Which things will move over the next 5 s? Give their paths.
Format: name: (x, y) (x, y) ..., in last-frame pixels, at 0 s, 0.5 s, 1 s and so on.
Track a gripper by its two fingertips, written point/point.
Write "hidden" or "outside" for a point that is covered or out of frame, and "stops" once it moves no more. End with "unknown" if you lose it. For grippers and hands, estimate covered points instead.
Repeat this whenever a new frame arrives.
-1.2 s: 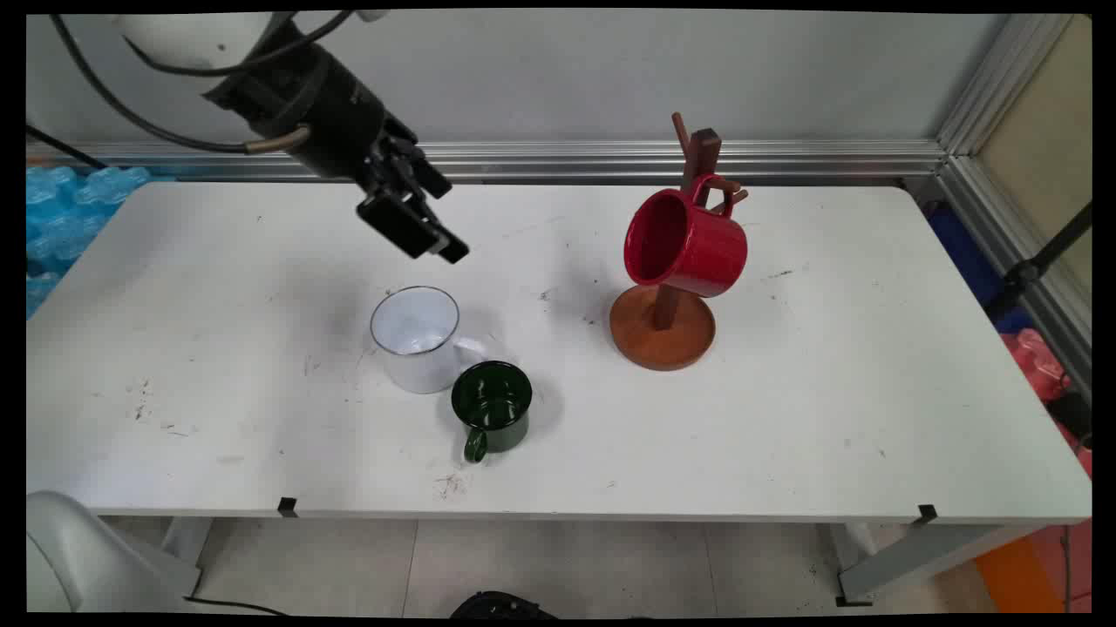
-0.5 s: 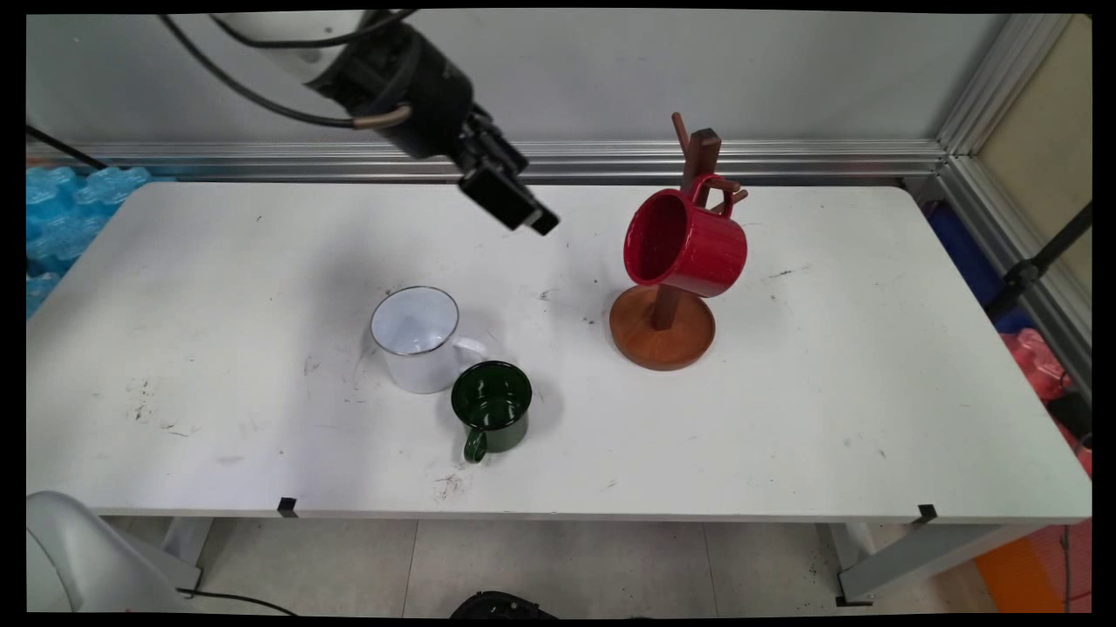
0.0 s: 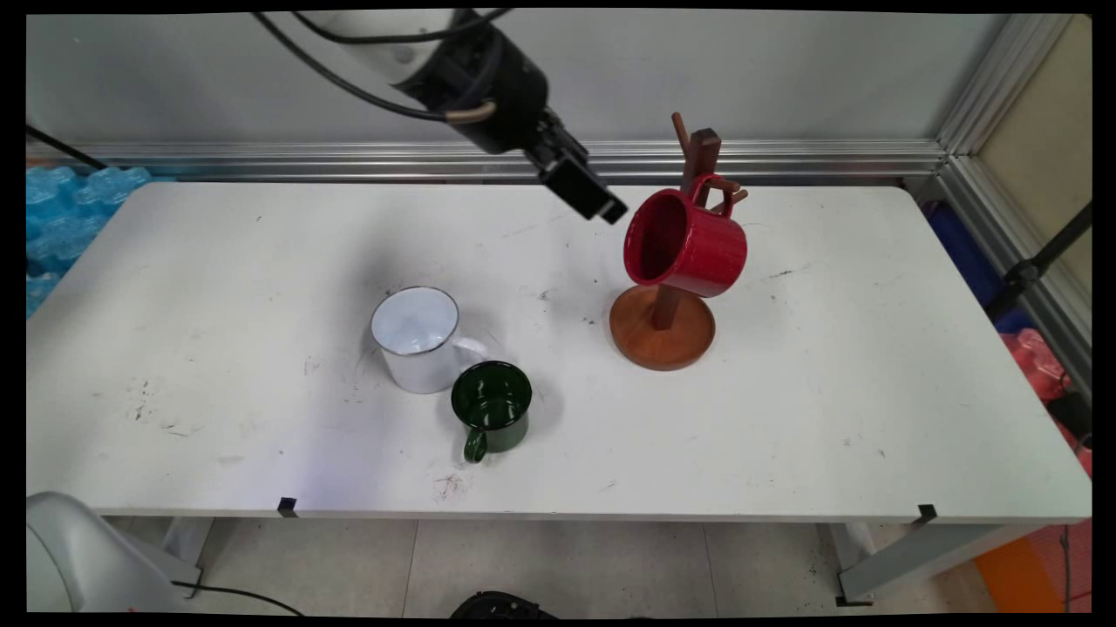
robot gripper: (619, 216)/(584, 162) (651, 233)/(614, 180) (682, 250)/(645, 199) (712, 267)/(674, 217) (724, 275)/(684, 226) (720, 273)/(690, 237) (704, 265)/(695, 254) (702, 265)/(693, 254) (711, 263)/(702, 253) (724, 263)/(715, 252) (716, 272)/(706, 259)

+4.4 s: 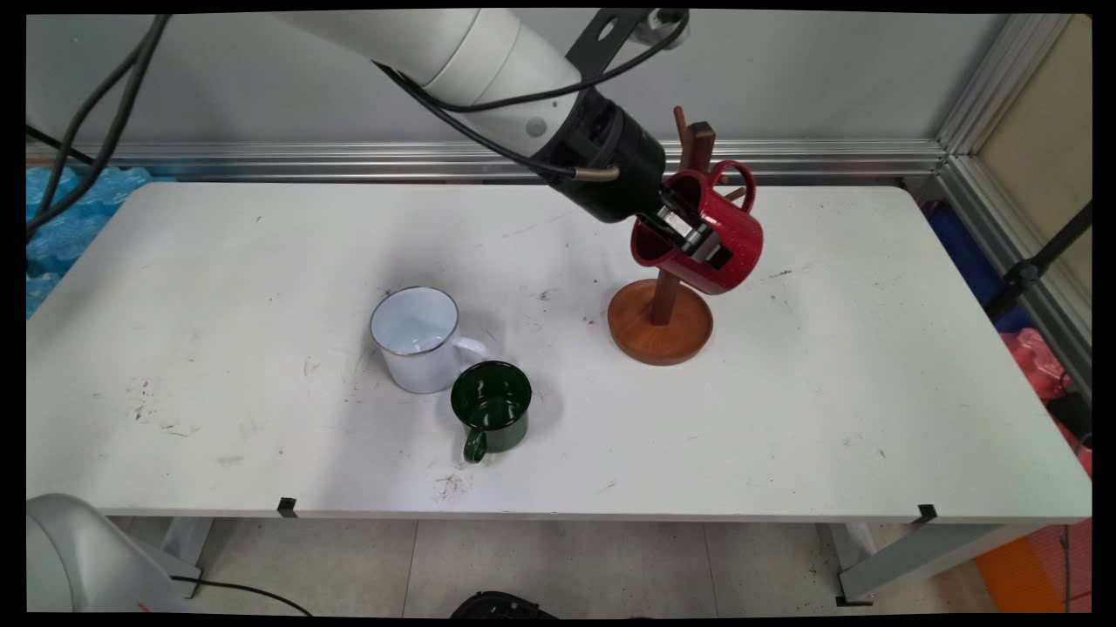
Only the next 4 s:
red mug: (699, 230) (692, 235) (651, 235) (564, 227) (517, 213) (470, 199) (472, 225) (480, 245) (488, 259)
robot gripper: (725, 261)/(717, 251) (718, 270)/(708, 257) (675, 272)/(666, 258) (582, 262)/(577, 248) (528, 247)/(525, 234) (474, 233)/(473, 220) (472, 255)/(471, 244) (478, 273)/(477, 263) (487, 287)/(485, 277)

